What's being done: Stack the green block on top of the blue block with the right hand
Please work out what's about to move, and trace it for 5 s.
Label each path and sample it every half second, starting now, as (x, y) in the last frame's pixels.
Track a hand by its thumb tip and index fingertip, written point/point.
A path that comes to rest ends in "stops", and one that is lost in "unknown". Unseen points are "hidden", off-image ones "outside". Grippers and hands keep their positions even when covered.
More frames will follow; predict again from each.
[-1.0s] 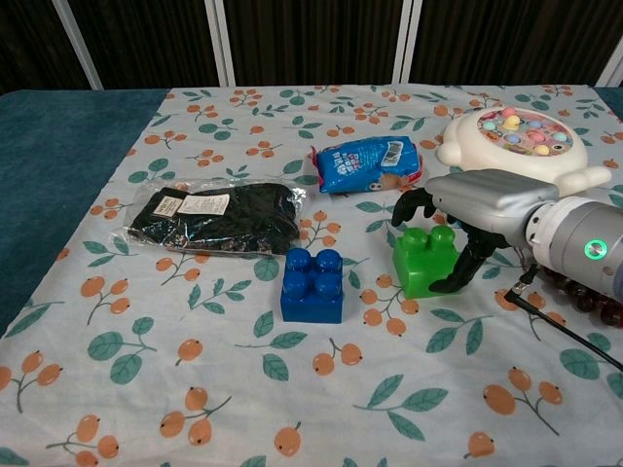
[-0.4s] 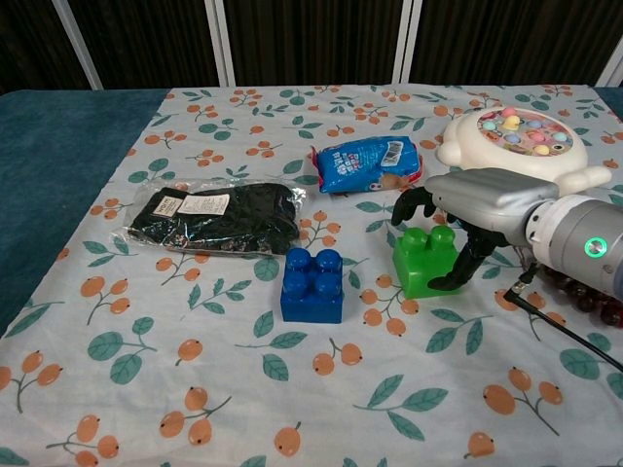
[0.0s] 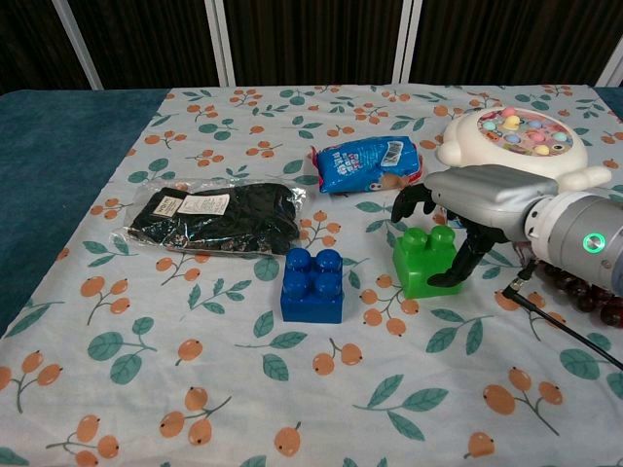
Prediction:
green block: (426, 262) (426, 260) (423, 256) (392, 210) (337, 202) (324, 217) (325, 232) (314, 235) (310, 240) (314, 249) (315, 251)
blue block: (312, 286) (312, 286) (312, 286) (312, 286) (312, 286) (312, 286) (312, 286) (312, 287) (311, 290) (316, 296) (318, 298)
right robot hand: (429, 281)/(394, 220) (430, 285)/(398, 233) (425, 280)/(395, 231) (395, 236)/(361, 182) (334, 229)/(309, 171) (317, 242)/(298, 185) (319, 257)/(300, 200) (307, 260)/(289, 203) (303, 266)/(283, 209) (309, 275)/(289, 218) (310, 277)/(289, 219)

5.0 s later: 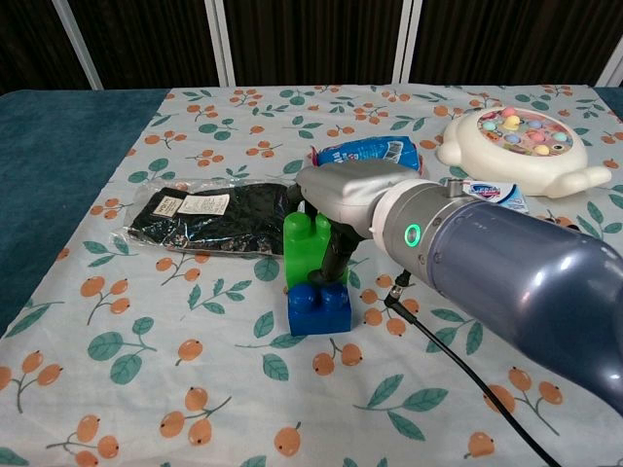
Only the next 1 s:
right robot hand: (310, 277)/(289, 219) (339, 264)/(303, 164) (469, 235)/(427, 107)

